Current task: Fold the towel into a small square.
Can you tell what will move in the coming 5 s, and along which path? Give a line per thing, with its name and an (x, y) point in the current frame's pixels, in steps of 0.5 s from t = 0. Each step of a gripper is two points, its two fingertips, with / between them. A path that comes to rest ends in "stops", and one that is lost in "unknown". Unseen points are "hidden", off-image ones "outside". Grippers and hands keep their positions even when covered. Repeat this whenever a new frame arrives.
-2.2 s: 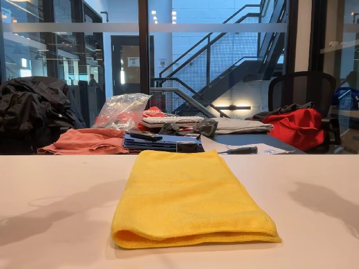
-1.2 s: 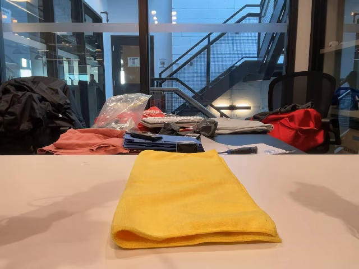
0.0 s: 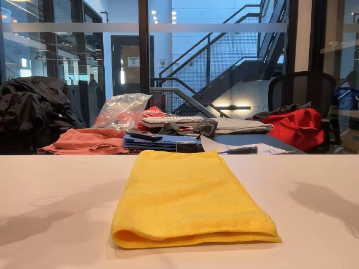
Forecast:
yellow towel: (190, 202) (190, 202) (190, 202) (190, 202) (190, 202) (190, 202) (190, 203) (179, 204) (168, 205) (159, 202) (155, 193)
left gripper: outside outside outside outside (92, 114)/(108, 112) (94, 221)/(123, 222) (100, 241)/(126, 242) (98, 200)/(118, 201) (96, 160)/(109, 159) (98, 135)/(107, 134) (107, 133)/(114, 131)

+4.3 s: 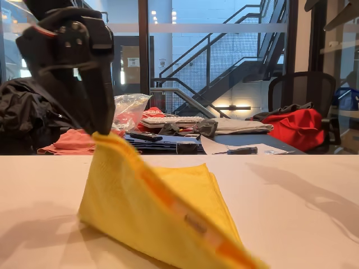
yellow towel: (161, 206) (157, 197) (153, 187) (151, 182) (152, 184) (153, 186) stops
left gripper: (94, 136)/(104, 134) (103, 134)/(111, 132) (112, 132)/(118, 130) (116, 133)/(124, 128) (113, 138)/(129, 128) (111, 144)/(134, 128) (90, 87)/(107, 70) (58, 13)/(65, 0) outside outside outside
right gripper: (306, 10)/(325, 29) (306, 10)/(325, 29) (305, 11)/(324, 30) (305, 11)/(324, 30) (305, 11)/(324, 30) (305, 11)/(324, 30) (288, 30)/(306, 49) (232, 82)/(249, 95) (196, 134)/(215, 135) (198, 155)/(216, 154) (200, 165)/(218, 168)

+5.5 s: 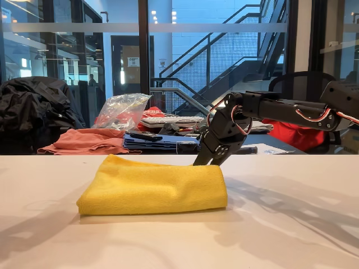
right gripper: (192, 169)/(209, 171) (183, 170)/(196, 172) (199, 161)/(203, 161) (202, 156)/(206, 156) (205, 151)/(209, 150) (202, 150)/(211, 149) (200, 148)/(214, 148) (199, 148)/(215, 148) (203, 152)/(210, 154) (205, 164)/(212, 166) (206, 182)/(220, 183)

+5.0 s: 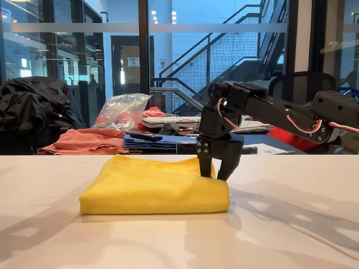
right gripper: (206, 182)/(220, 183) (203, 161)/(206, 162) (193, 156)/(197, 158) (192, 171)/(197, 173) (202, 194)/(207, 196) (200, 198)/(205, 200) (199, 196)/(205, 199) (176, 191)/(208, 197) (164, 147)/(195, 159) (205, 80)/(228, 94) (227, 37)/(245, 53)

